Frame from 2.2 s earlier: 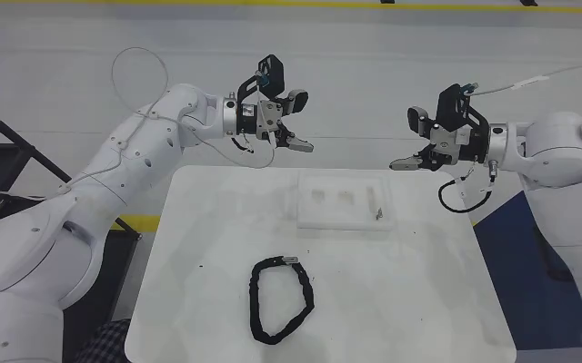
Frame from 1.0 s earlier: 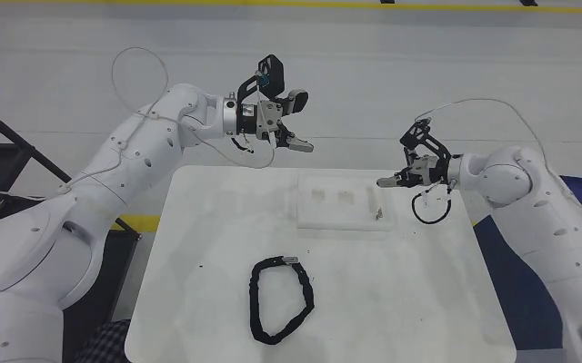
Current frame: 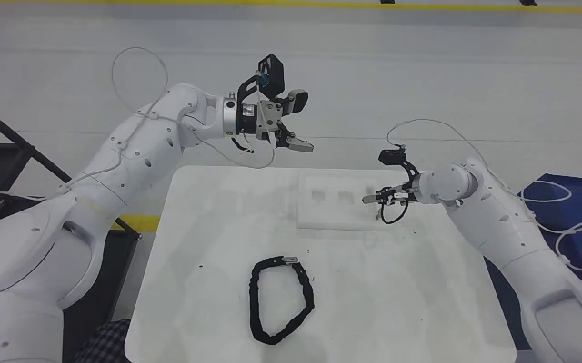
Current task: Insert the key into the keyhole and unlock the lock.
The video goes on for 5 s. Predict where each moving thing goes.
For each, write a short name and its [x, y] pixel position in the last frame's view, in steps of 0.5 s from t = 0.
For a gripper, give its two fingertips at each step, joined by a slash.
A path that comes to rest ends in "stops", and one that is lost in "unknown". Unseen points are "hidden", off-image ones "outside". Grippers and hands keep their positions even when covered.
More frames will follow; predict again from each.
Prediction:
small silver key: [379, 214] [379, 214] [379, 214] [379, 214] [379, 214] [379, 213] [380, 204] [380, 192] [404, 170] [410, 165] [410, 165]
robot's right gripper: [361, 201]/[395, 196] [359, 202]/[393, 198] [356, 218]/[393, 210] [364, 216]/[387, 212] [368, 216]/[383, 213] [375, 215]/[375, 215] [375, 203]/[375, 203] [377, 191]/[378, 191] [403, 168]/[403, 168] [412, 163]/[412, 163] [412, 163]/[412, 163]

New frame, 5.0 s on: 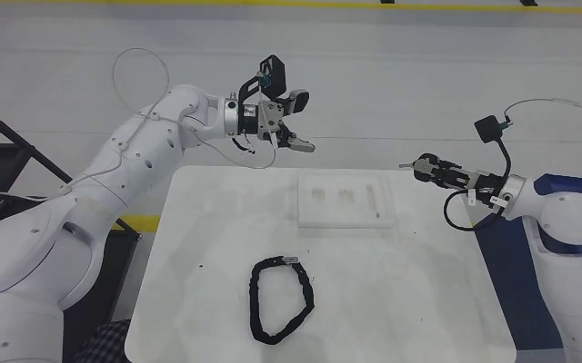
small silver key: [410, 165] [410, 165] [410, 165] [410, 165] [410, 165] [410, 165] [410, 165] [410, 165] [410, 165] [410, 165] [394, 185]
black chain lock: [281, 299] [281, 299] [281, 299] [281, 299] [281, 299] [281, 299] [281, 299] [281, 299] [281, 299] [281, 296] [299, 278]
robot's left gripper: [307, 98]/[313, 152] [302, 138]/[302, 193] [302, 185]/[296, 236] [305, 212]/[301, 258] [305, 212]/[301, 258] [293, 218]/[290, 266] [285, 233]/[277, 283] [290, 234]/[281, 283] [293, 250]/[287, 277] [297, 255]/[296, 257] [313, 245]/[313, 247]
robot's right gripper: [412, 163]/[412, 163] [412, 163]/[412, 163] [412, 163]/[412, 163] [412, 163]/[412, 163] [412, 163]/[412, 163] [412, 163]/[412, 163] [412, 163]/[412, 163] [412, 163]/[412, 163] [412, 163]/[412, 163] [412, 163]/[412, 163] [398, 181]/[399, 181]

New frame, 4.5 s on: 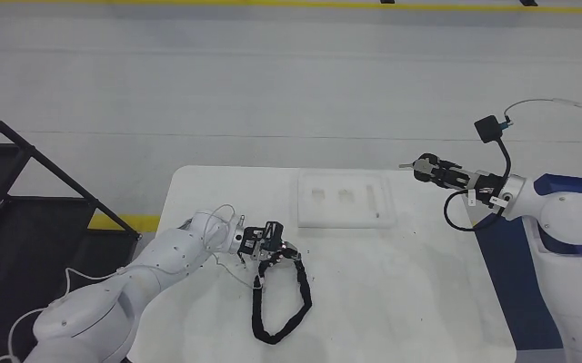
small silver key: [410, 165] [394, 185] [379, 204] [369, 216] [370, 215] [373, 211] stops
black chain lock: [281, 296] [299, 278] [317, 261] [328, 248] [332, 242] [340, 235] [347, 229] stops
robot's left gripper: [297, 255]/[296, 257] [313, 245]/[313, 247] [334, 232]/[334, 234] [343, 224]/[343, 226] [342, 218]/[343, 220] [356, 206]/[356, 208] [363, 205]/[364, 207] [368, 207]/[368, 209] stops
robot's right gripper: [412, 163]/[412, 163] [398, 181]/[399, 181] [374, 211]/[374, 211] [369, 214]/[370, 214] [365, 217]/[366, 216] [370, 215]/[371, 215] [373, 206]/[374, 206] [373, 204]/[374, 204] [373, 203]/[374, 203] [371, 205]/[372, 205] [369, 205]/[370, 205]

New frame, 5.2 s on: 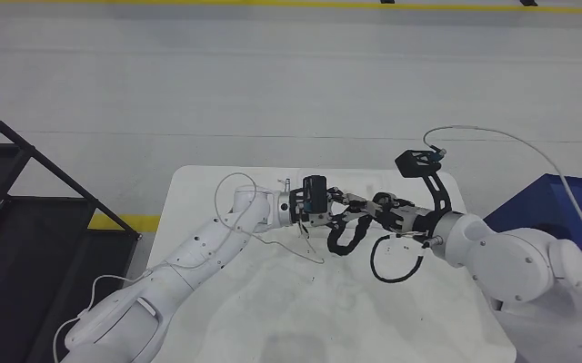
small silver key: [370, 207] [373, 208] [373, 206] [370, 210] [369, 214] [370, 216] [366, 215] [365, 216] [365, 220] [366, 223] [369, 225]
black chain lock: [348, 229] [344, 234] [341, 233] [339, 236] [338, 239] [338, 241] [328, 238] [326, 240] [326, 242] [327, 245] [331, 246]
robot's left gripper: [369, 206]/[369, 208] [363, 207]/[363, 209] [365, 208]/[365, 210] [361, 214]/[361, 216] [362, 216]/[362, 218] [361, 219]/[361, 221] [351, 217]/[351, 219] [347, 220]/[347, 221] [348, 223]/[348, 225] [350, 225]/[350, 227] [354, 228]/[354, 230]
robot's right gripper: [361, 205]/[372, 204] [351, 236]/[395, 199] [353, 260]/[388, 212] [356, 254]/[391, 199] [348, 268]/[376, 208] [358, 264]/[380, 200] [364, 266]/[378, 198] [371, 259]/[384, 191] [365, 238]/[368, 208] [365, 226]/[365, 223] [363, 227]/[363, 225]

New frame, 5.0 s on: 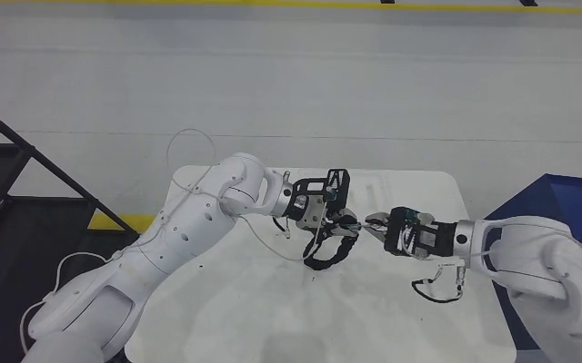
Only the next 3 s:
small silver key: [369, 225] [365, 230] [362, 236] [351, 263] [356, 287] [360, 301] [360, 301]
black chain lock: [331, 246] [330, 253] [329, 259] [326, 267] [327, 273] stops
robot's left gripper: [354, 228]/[354, 230] [357, 231]/[356, 233] [345, 235]/[345, 236] [342, 263]/[342, 264] [342, 266]/[341, 289] [342, 207]/[340, 254] [320, 134]/[319, 189]
robot's right gripper: [363, 227]/[363, 225] [364, 234]/[366, 226] [378, 261]/[394, 197] [384, 262]/[402, 198] [380, 264]/[396, 202] [380, 248]/[389, 187] [386, 192]/[395, 138]

